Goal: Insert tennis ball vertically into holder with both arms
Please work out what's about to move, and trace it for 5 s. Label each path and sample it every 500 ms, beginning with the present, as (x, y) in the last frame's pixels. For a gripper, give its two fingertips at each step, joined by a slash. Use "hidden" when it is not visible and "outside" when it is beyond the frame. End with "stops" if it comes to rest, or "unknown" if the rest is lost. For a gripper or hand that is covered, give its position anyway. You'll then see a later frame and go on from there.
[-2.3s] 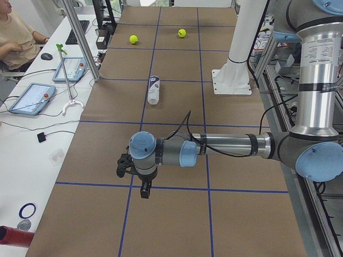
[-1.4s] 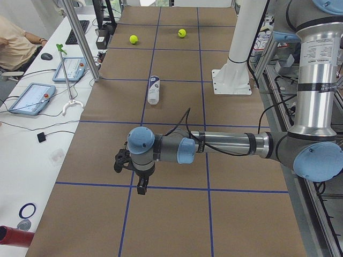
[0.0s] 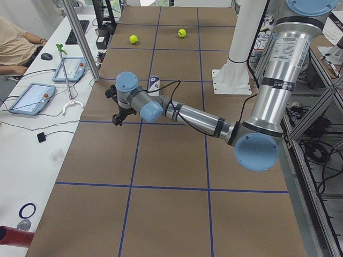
robot's left gripper: (120, 124)/(134, 114) (125, 87)/(139, 82) (138, 72)/(151, 71) (145, 70)/(158, 72) (149, 74)/(161, 75) (149, 78)/(161, 79) (150, 80)/(162, 81) stops

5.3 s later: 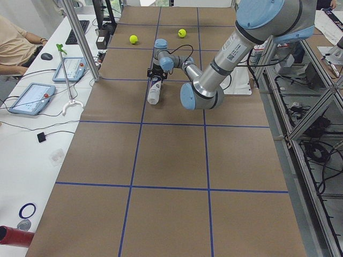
clear tennis ball can: (154, 90) (153, 78) (152, 67) (153, 56) (155, 46) (154, 55) (153, 62) (154, 64) (155, 67) stops
robot's left gripper: (151, 81)/(161, 83) (150, 73)/(159, 75) (148, 52)/(158, 54) (151, 38)/(161, 38) (149, 32)/(160, 30) (146, 42)/(157, 40) (147, 51)/(157, 49) (148, 56)/(158, 53) (148, 57)/(159, 54) (148, 58)/(160, 55) (149, 61)/(161, 57)

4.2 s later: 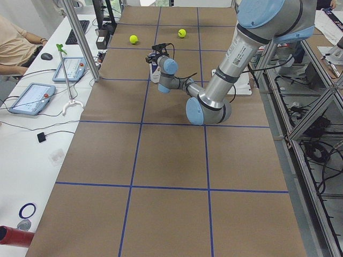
robot's right gripper: (173, 7)/(173, 2) (173, 7)/(173, 2) (173, 8)/(173, 3) (171, 11)/(171, 7) (170, 23)/(171, 18) (174, 32)/(175, 27) (182, 32)/(181, 26) (182, 35)/(181, 29) (182, 37)/(181, 31) (183, 38)/(182, 33) (178, 39)/(177, 35)

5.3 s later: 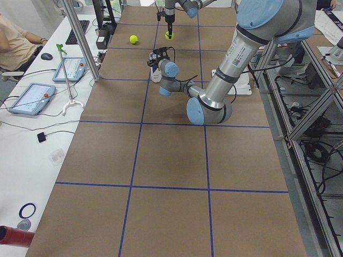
yellow tennis ball: (169, 35) (163, 39) (157, 43) (155, 55) (155, 71) (154, 76) stops
robot's right gripper: (171, 39)/(170, 36) (164, 43)/(165, 39) (156, 48)/(159, 44) (154, 51)/(157, 47) (154, 51)/(157, 46) (154, 51)/(157, 46) (149, 45)/(151, 39) (145, 34)/(144, 27) (139, 29)/(138, 23) (136, 33)/(134, 27) (135, 40)/(133, 33)

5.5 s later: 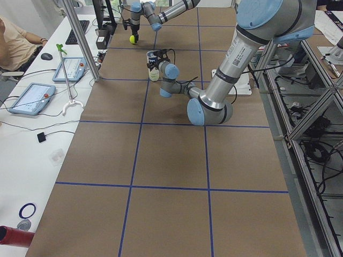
yellow tennis ball: (133, 39) (133, 39) (132, 38) (137, 40) (144, 43) (151, 46) (153, 57) (154, 69) (154, 69) (154, 69) hidden
robot's right gripper: (136, 43)/(134, 37) (135, 43)/(133, 38) (133, 43)/(133, 39) (138, 42)/(139, 39) (148, 45)/(150, 42) (152, 49)/(155, 45) (153, 49)/(156, 44) (153, 49)/(156, 44) (151, 45)/(153, 40) (147, 35)/(147, 29) (146, 25)/(145, 20)

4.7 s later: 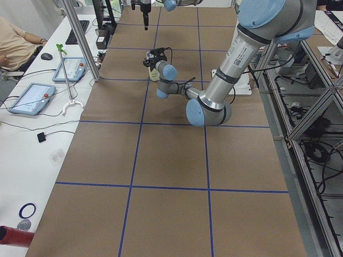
robot's left gripper: (145, 59)/(157, 56) (142, 62)/(154, 58) (130, 84)/(142, 79) (111, 111)/(124, 104) (87, 132)/(105, 124) (89, 150)/(105, 138) (115, 169)/(125, 153) (131, 185)/(138, 167) (138, 190)/(144, 171) stops
robot's right gripper: (147, 31)/(146, 25) (147, 21)/(145, 15) (153, 13)/(152, 8) (161, 12)/(159, 7) (165, 9)/(164, 4) (166, 8)/(166, 4) stops

